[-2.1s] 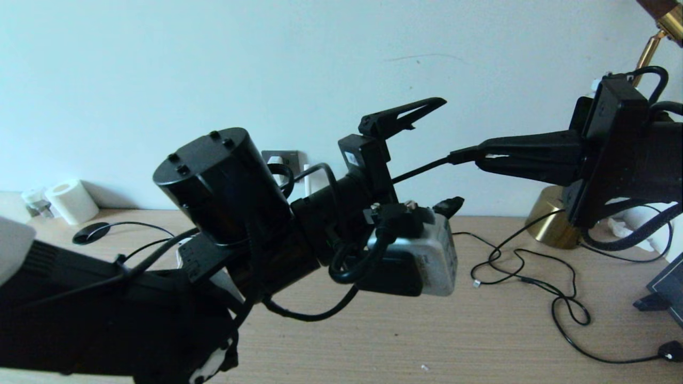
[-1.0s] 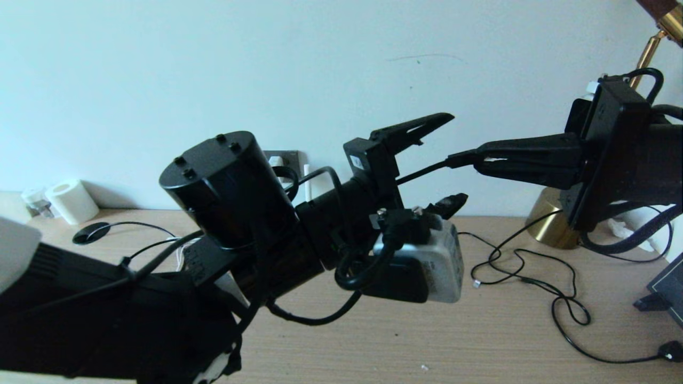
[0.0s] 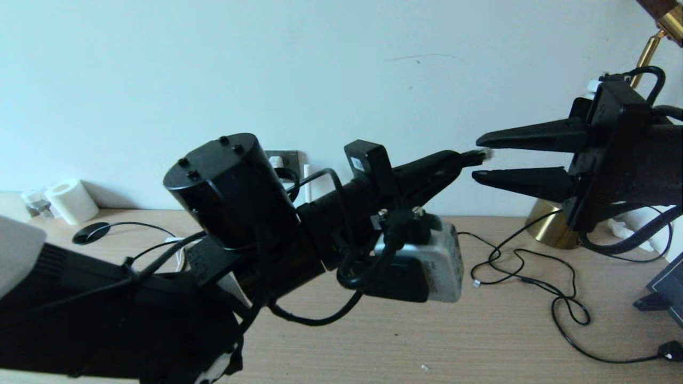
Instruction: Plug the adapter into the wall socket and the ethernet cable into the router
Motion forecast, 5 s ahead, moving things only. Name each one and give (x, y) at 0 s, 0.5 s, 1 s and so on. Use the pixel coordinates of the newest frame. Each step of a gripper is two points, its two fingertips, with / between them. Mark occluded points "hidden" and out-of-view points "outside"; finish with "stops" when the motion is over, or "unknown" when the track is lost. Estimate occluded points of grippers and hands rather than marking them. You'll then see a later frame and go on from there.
black ethernet cable: (267, 225) (220, 242) (187, 262) (168, 284) (162, 295) (161, 302) (160, 308) (159, 310) (160, 307) (162, 298) (165, 289)
robot's left gripper: (444, 152)/(445, 157) (362, 139)/(365, 143) (275, 174)/(279, 175) (231, 227)/(235, 227) (219, 263)/(222, 263) (227, 270)/(231, 270) (236, 281)/(239, 281) (237, 291)/(241, 292) (238, 278)/(241, 279) (245, 267)/(248, 267) (257, 253)/(260, 253)
robot's right gripper: (483, 119)/(477, 151) (489, 134)/(494, 181) (569, 206)/(622, 197) outside outside outside outside outside outside stops

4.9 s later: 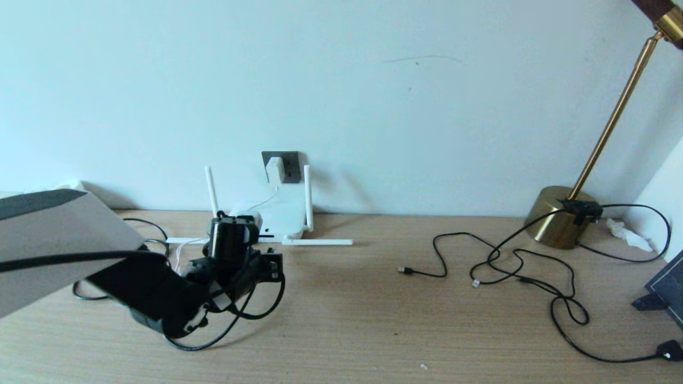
robot's left gripper: (257, 253)/(260, 253) (261, 247)/(264, 247) (263, 240)/(266, 240) (260, 244)/(263, 244) stops

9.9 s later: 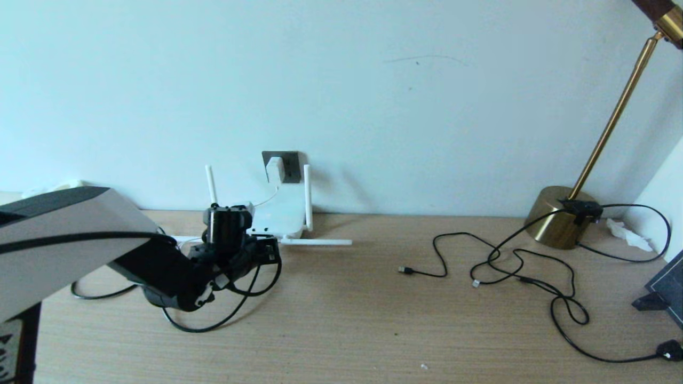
robot's left gripper: (257, 241)/(259, 240) (257, 240)/(260, 240) (256, 240)/(259, 240) (254, 239)/(257, 239) (254, 238)/(256, 238) (253, 238)/(255, 238) (253, 236)/(255, 235) (254, 233)/(256, 233) (255, 233)/(257, 233) (244, 236)/(267, 234) (237, 243)/(272, 241)

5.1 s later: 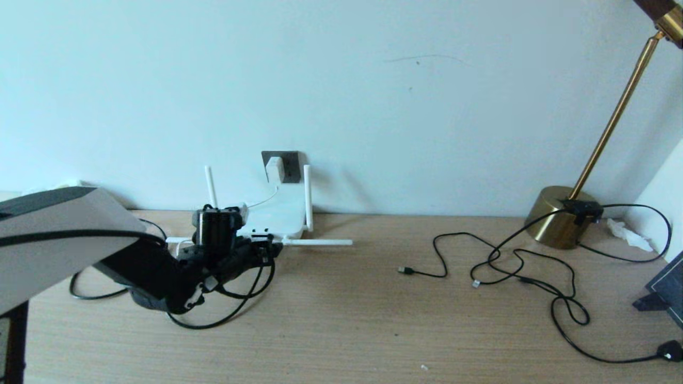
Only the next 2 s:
robot's left gripper: (236, 244)/(271, 242) (228, 248)/(262, 247) (183, 198)/(185, 198) outside outside

